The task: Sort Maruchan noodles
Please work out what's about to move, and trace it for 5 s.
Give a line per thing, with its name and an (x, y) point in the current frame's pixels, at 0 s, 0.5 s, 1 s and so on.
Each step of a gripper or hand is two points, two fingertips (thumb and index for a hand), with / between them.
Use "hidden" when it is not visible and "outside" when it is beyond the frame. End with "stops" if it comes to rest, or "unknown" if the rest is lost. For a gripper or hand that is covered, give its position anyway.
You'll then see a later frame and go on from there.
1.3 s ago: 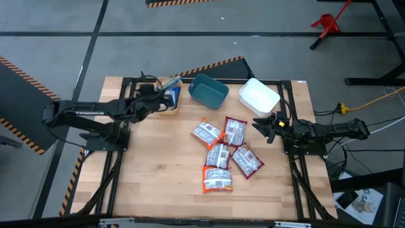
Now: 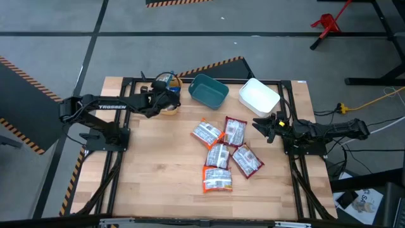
blue and yellow noodle packet: (165, 81) (167, 86) (170, 91) (171, 94) (168, 94) stops
robot's left gripper: (165, 86)/(165, 86) (170, 98)/(170, 98) (174, 107)/(177, 108) (173, 109)/(179, 110) (173, 105)/(180, 107) (178, 108)/(182, 110) (194, 119)/(195, 126) (197, 129)/(199, 139) (196, 128)/(198, 139) (197, 129)/(199, 137) (199, 133)/(200, 135)

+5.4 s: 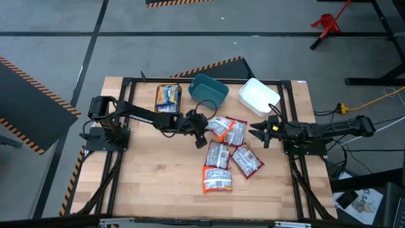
orange noodle packet: (220, 128) (217, 113) (214, 98) (211, 93) stops
orange noodle packet: (218, 179) (218, 179) (218, 179) (218, 179) (218, 179) (218, 179) (218, 179) (218, 179) (218, 179) (217, 176) (214, 171)
robot's left gripper: (208, 129)/(209, 129) (206, 100)/(206, 101) (199, 88)/(199, 89) (200, 92)/(200, 93) (201, 91)/(202, 96) (208, 135)/(207, 142) (210, 176)/(208, 183) (213, 181)/(213, 192) (219, 184)/(220, 194) (214, 179)/(215, 189) (209, 172)/(209, 180)
robot's right gripper: (249, 130)/(250, 126) (249, 130)/(250, 126) (249, 130)/(250, 125) (249, 129)/(250, 125) (249, 129)/(250, 125) (249, 131)/(250, 127) (249, 137)/(249, 132) (249, 142)/(249, 136) stops

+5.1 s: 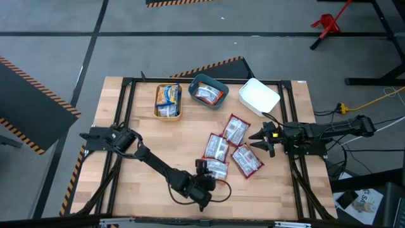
orange noodle packet: (213, 170) (213, 170) (215, 175) (214, 148) (214, 121) (213, 98) (213, 94) (211, 94) stops
human hand: outside outside outside outside outside outside (194, 220)/(188, 218) (188, 218)/(181, 216) (184, 220)/(177, 218) outside outside
robot's left gripper: (209, 172)/(209, 179) (211, 177)/(211, 178) (215, 178)/(215, 178) (215, 156)/(215, 156) (217, 119)/(217, 119) (215, 88)/(215, 88) (215, 85)/(215, 85) (211, 84)/(211, 84) (209, 89)/(209, 89) (204, 96)/(203, 97) (203, 88)/(202, 93)
robot's right gripper: (250, 144)/(249, 138) (250, 144)/(249, 138) (250, 144)/(249, 138) (250, 144)/(249, 138) (249, 140)/(249, 134) (249, 130)/(250, 125) stops

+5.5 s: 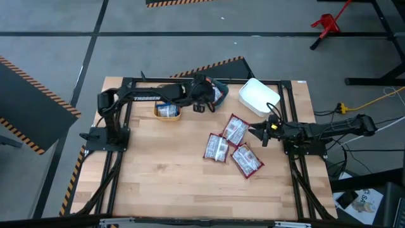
dark red noodle packet: (216, 148) (216, 148) (218, 148) (221, 146) (225, 145) (229, 140) (235, 128) (240, 115) (246, 103) (251, 91) (251, 97)
robot's left gripper: (208, 84)/(207, 91) (214, 125)/(215, 133) (210, 150)/(212, 160) (208, 148)/(212, 158) (212, 150)/(214, 154) (221, 151)/(221, 151) (227, 133)/(227, 133) (235, 101)/(235, 101) (243, 91)/(243, 91) (246, 90)/(246, 90) (250, 94)/(250, 94)
robot's right gripper: (248, 129)/(250, 125) (248, 135)/(249, 130) (248, 141)/(248, 135) (248, 143)/(248, 137) (248, 144)/(249, 139) (248, 144)/(249, 139) (250, 144)/(249, 139) (260, 123)/(259, 116) (261, 117)/(260, 111) stops

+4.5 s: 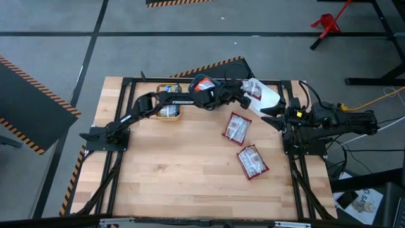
dark red noodle packet: (251, 91) (251, 97) (252, 100) (253, 98) stops
robot's left gripper: (246, 90)/(246, 90) (250, 94)/(250, 94) (251, 91)/(253, 92) (251, 78)/(253, 79) (235, 64)/(236, 66) (231, 70)/(232, 72) (229, 72)/(231, 74) (227, 74)/(228, 76) stops
robot's right gripper: (261, 117)/(261, 111) (261, 118)/(260, 111) (260, 120)/(260, 113) (259, 115)/(262, 109) (253, 115)/(258, 109) (256, 104)/(261, 100) (252, 97)/(257, 92) (255, 108)/(259, 103) (260, 96)/(266, 91) (249, 110)/(253, 105) (260, 102)/(265, 97)

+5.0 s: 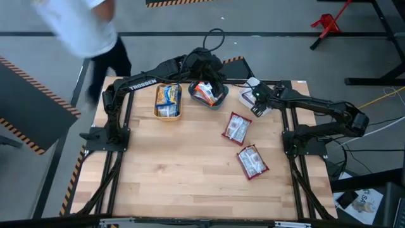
robot's left gripper: (225, 76)/(226, 78) (223, 81)/(224, 83) (223, 83)/(224, 85) (225, 93)/(226, 95) (233, 109)/(234, 113) (234, 129)/(237, 136) (226, 131)/(231, 137) (224, 125)/(227, 132) (226, 129)/(229, 136) (232, 132)/(232, 133) (237, 133)/(237, 133)
robot's right gripper: (260, 102)/(265, 97) (251, 107)/(256, 103) (253, 110)/(258, 106) (261, 105)/(267, 102) (259, 101)/(265, 98) (275, 94)/(282, 91) (281, 100)/(288, 96) stops

